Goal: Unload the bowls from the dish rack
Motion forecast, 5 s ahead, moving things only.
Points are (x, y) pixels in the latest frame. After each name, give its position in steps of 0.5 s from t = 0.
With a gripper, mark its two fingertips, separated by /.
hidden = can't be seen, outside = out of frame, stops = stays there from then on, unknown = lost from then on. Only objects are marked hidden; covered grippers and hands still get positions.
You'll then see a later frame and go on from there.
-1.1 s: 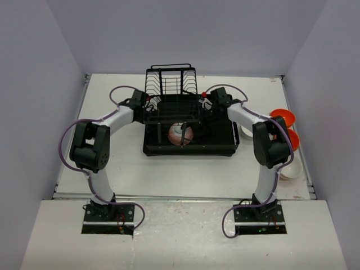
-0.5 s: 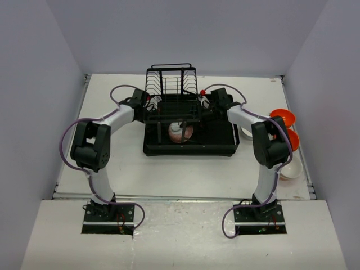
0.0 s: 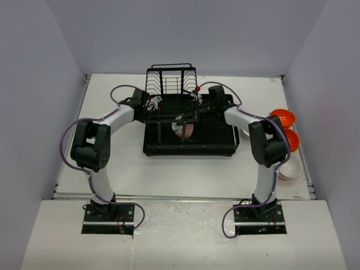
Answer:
pink patterned bowl: (183, 127) (179, 127) (176, 128) (176, 127) (181, 122) (209, 112) (219, 110) (245, 113) (260, 121) (259, 128) (255, 128)
robot's left gripper: (168, 134)/(168, 134) (168, 133)/(168, 133) (168, 134)/(168, 134) (169, 133)/(169, 133) (168, 132)/(168, 132) (164, 129)/(165, 129) (164, 119)/(167, 118) (159, 120)/(162, 119) (152, 118)/(158, 116) (150, 117)/(157, 114) (139, 114)/(147, 112)
robot's right gripper: (177, 125)/(179, 127) (177, 125)/(178, 127) (177, 125)/(177, 125) (177, 124)/(177, 124) (183, 117)/(183, 117) (212, 107)/(212, 107) (219, 106)/(219, 106) (240, 98)/(240, 98) (253, 116)/(253, 117) (250, 122)/(250, 122) (243, 122)/(247, 123)

